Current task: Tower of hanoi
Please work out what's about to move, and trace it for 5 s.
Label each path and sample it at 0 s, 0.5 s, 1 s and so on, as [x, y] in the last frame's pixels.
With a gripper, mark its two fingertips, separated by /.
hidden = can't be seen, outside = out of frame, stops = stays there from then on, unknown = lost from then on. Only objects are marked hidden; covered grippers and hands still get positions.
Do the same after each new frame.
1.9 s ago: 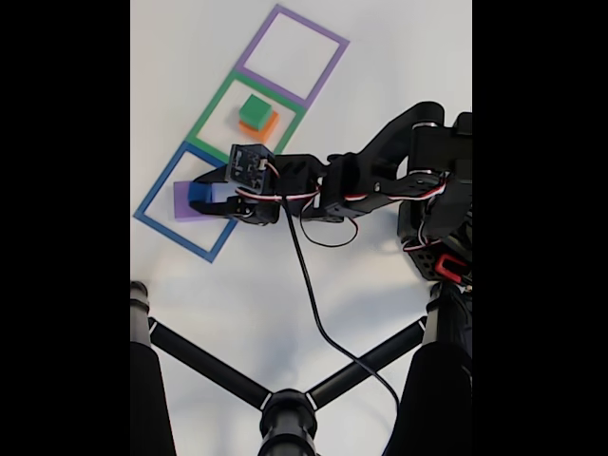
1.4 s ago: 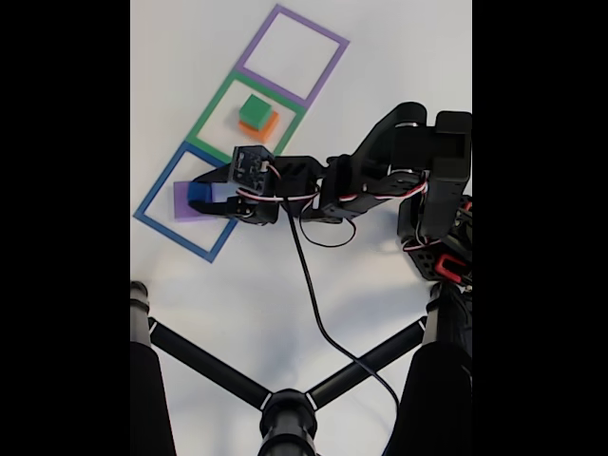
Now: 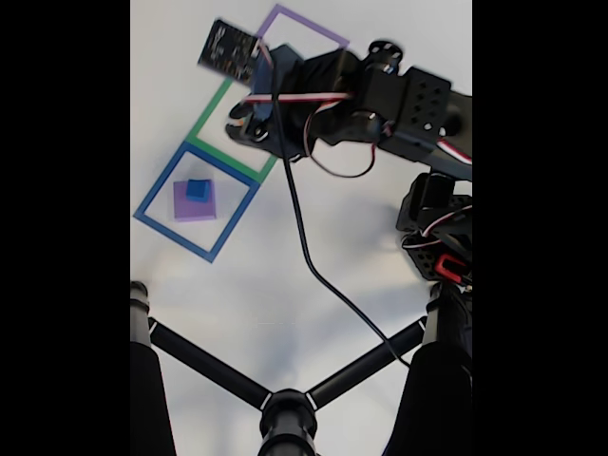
green cube: hidden [255, 112] [255, 112] [255, 112] [255, 112] [255, 112] [255, 112] [254, 112] [252, 114] [251, 113] [245, 87]
black robot gripper: [230, 115]/[226, 128] [304, 68]/[296, 82] [321, 69]/[302, 90] [300, 73]/[263, 116] [287, 81]/[252, 126] [275, 89]/[241, 136] [267, 90]/[236, 135] [258, 96]/[234, 130] [257, 100]/[235, 133] [255, 99]/[237, 126] [250, 74]/[231, 100]

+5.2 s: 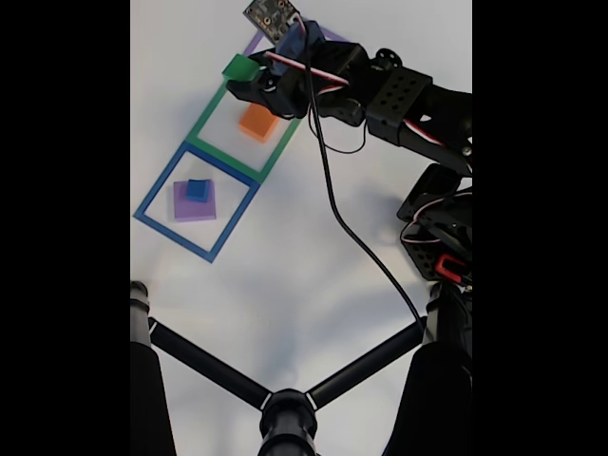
green cube: [241, 70] [298, 24] [323, 16] [313, 27] [306, 28] [301, 38] [296, 48] stops
black robot gripper: [248, 58]/[227, 85] [305, 18]/[285, 41] [328, 9]/[308, 29] [321, 20]/[297, 36] [314, 21]/[289, 36] [309, 29]/[285, 45] [305, 38]/[281, 53] [306, 39]/[282, 54] [310, 42]/[290, 56] [317, 46]/[304, 58] [321, 56]/[315, 67]

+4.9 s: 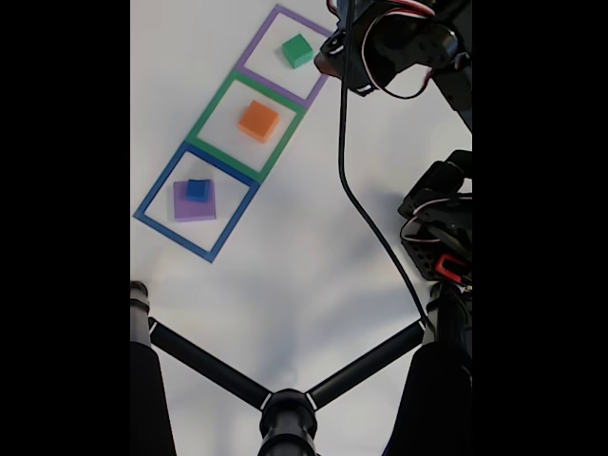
black robot gripper: [322, 48]/[315, 60] [318, 85]/[313, 98] [314, 121]/[310, 136] [256, 137]/[243, 176] [232, 150]/[219, 193] [221, 158]/[209, 200] [210, 164]/[199, 208] [203, 169]/[193, 213] [197, 173]/[189, 214] [196, 175]/[188, 203] [194, 175]/[189, 198]

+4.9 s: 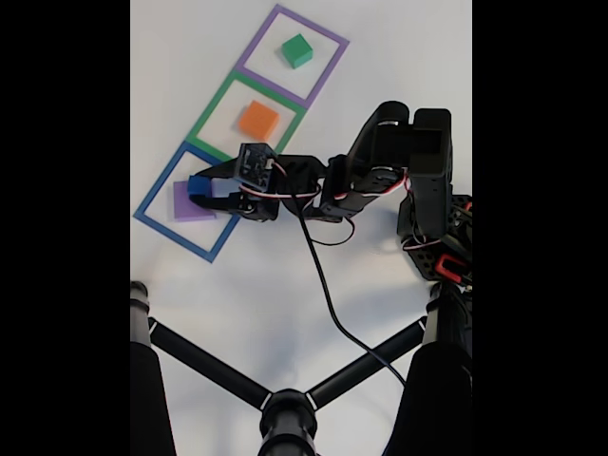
small blue cube: [199, 186] [197, 187] [196, 163] [236, 106] [295, 54] [318, 32] [340, 10] [339, 11] [323, 25] [309, 29] [301, 34]
black robot gripper: [195, 175]/[190, 198] [192, 176]/[187, 199] [195, 150]/[186, 177] [240, 96]/[229, 124] [297, 44]/[281, 74] [321, 25]/[304, 49] [344, 7]/[326, 23] [344, 8]/[325, 22] [330, 20]/[309, 34] [315, 22]/[295, 36] [308, 25]/[288, 38]

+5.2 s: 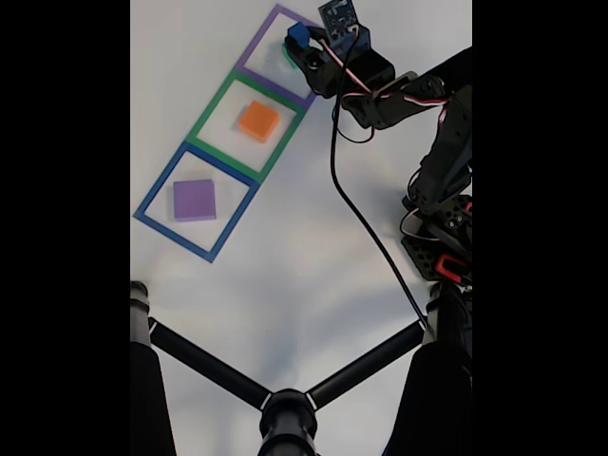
black robot gripper: [306, 27]/[286, 39] [305, 31]/[285, 44] [299, 20]/[279, 30] [293, 8]/[272, 14] [300, 9]/[282, 14] [329, 36]/[320, 47] [313, 65]/[289, 97] [291, 83]/[256, 133] [279, 90]/[245, 141] [275, 92]/[242, 142] [273, 99]/[241, 148]

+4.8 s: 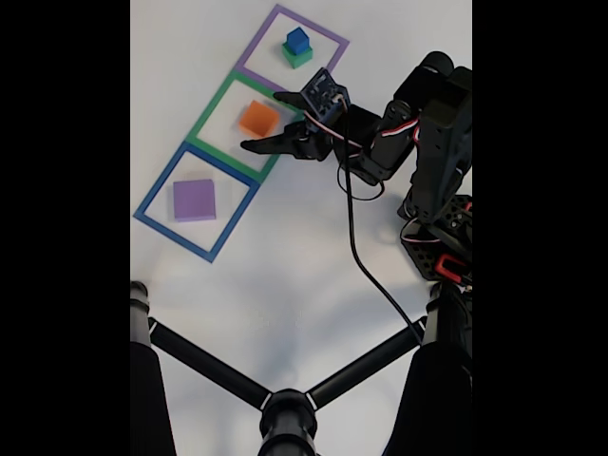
orange block: [258, 122] [258, 122] [259, 120] [261, 117] [264, 113] [268, 109] [299, 129] [267, 156] [220, 184] [205, 189] [194, 190]
black robot gripper: [275, 96]/[241, 144] [271, 102]/[241, 147] [269, 105]/[244, 139] [271, 102]/[248, 133] [275, 93]/[252, 132] [279, 84]/[257, 132] [305, 100]/[288, 156] [270, 130]/[259, 180] [223, 162]/[214, 203] [207, 169]/[199, 208] [197, 170]/[188, 208]

